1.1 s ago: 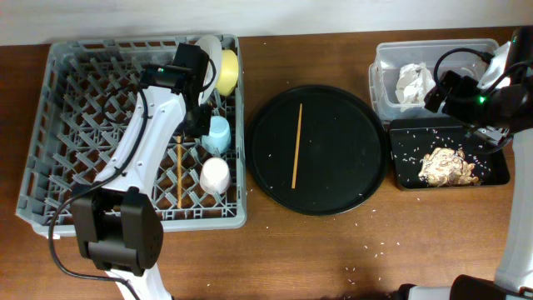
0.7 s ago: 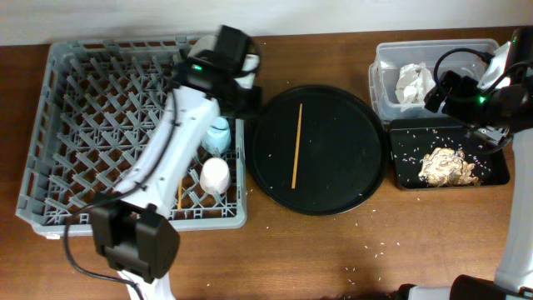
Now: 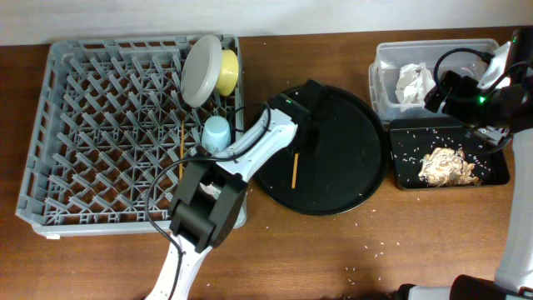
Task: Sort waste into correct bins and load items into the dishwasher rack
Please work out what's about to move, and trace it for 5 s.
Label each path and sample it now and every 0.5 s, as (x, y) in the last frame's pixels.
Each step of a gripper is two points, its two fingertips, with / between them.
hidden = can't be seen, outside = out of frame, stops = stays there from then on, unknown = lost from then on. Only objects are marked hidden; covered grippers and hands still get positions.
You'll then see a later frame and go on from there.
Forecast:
wooden chopstick: (297, 146) (294, 141) (259, 118) (183, 154) (182, 148) stops
robot's left gripper: (295, 144)/(308, 147) (299, 147)/(301, 147) (270, 102)/(270, 102) (179, 155)/(179, 155) (154, 94)/(199, 85) (141, 93)/(192, 84) (141, 93)/(192, 84) (141, 93)/(192, 84) (141, 96)/(192, 87) (94, 172)/(149, 166) (124, 194)/(171, 189)
robot's right gripper: (427, 98)/(469, 121) (426, 98)/(469, 121) (427, 98)/(469, 121) (427, 98)/(469, 121) (427, 98)/(469, 121) (410, 105)/(468, 111) (376, 173)/(421, 168) (366, 183)/(407, 179) stops

